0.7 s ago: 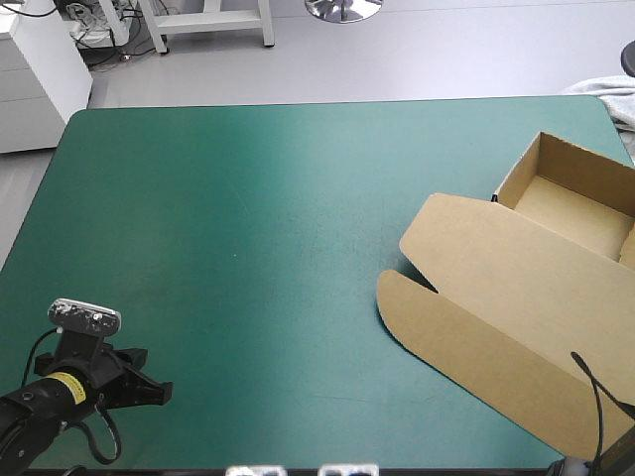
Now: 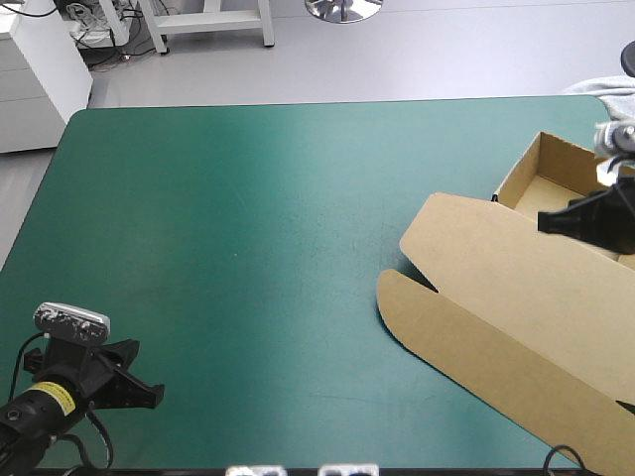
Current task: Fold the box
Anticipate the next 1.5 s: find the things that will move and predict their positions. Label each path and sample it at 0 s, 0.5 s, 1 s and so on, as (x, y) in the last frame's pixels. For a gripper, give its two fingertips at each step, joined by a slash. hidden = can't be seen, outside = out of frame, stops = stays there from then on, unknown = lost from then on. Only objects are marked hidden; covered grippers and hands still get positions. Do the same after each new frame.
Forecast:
left gripper: (138, 345)/(163, 394) (139, 373)/(159, 428) stops
right gripper: (539, 221)/(570, 205) (510, 378)/(539, 344) (498, 429)/(526, 385) (495, 436)/(522, 394)

